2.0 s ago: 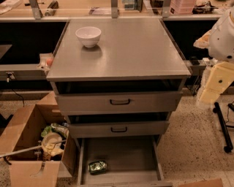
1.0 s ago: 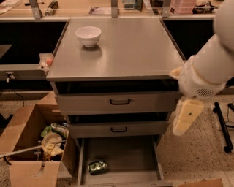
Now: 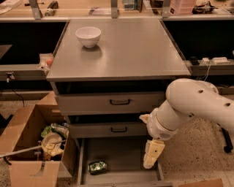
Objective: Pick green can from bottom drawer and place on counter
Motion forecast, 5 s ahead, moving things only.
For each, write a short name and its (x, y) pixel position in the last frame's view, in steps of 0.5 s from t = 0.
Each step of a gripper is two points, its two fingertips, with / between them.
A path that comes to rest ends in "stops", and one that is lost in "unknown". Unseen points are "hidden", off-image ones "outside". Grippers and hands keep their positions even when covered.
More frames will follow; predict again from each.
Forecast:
robot gripper with tan fingers: (140, 117)/(147, 167) (134, 126)/(141, 170) (127, 135)/(134, 173) (123, 138)/(131, 176) (120, 142)/(128, 178) (115, 146)/(122, 180) (106, 150)/(111, 181) (103, 151)/(104, 181) (102, 151)/(101, 179) (101, 150)/(100, 177) (100, 154)/(98, 175)

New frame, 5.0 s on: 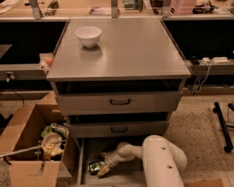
green can: (97, 167) (96, 166) (96, 167) (97, 166) (99, 165) (99, 163) (96, 159) (98, 155) (103, 142) (114, 120) (117, 102)
robot gripper with tan fingers: (100, 154)/(98, 175) (101, 157)/(98, 172) (100, 159)/(98, 173) (101, 157)/(100, 173) (102, 156)/(102, 172) (102, 153)/(102, 171) (99, 148)/(101, 168) (101, 143)/(102, 163) (106, 130)/(107, 151) (119, 108)/(116, 130) (123, 92)/(119, 113)

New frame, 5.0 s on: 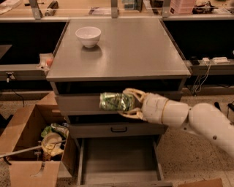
green can: (117, 102) (127, 73) (137, 59) (142, 52) (146, 42) (147, 42) (146, 46) stops
robot gripper with tan fingers: (123, 92)/(119, 113) (135, 65)/(127, 85) (146, 52)/(137, 71) (151, 47)/(142, 64) (155, 39)/(144, 53) (156, 40)/(145, 51) (154, 45)/(144, 54) (155, 45)/(145, 54) (155, 45)/(145, 54) (155, 44)/(143, 56) (157, 42)/(140, 57)

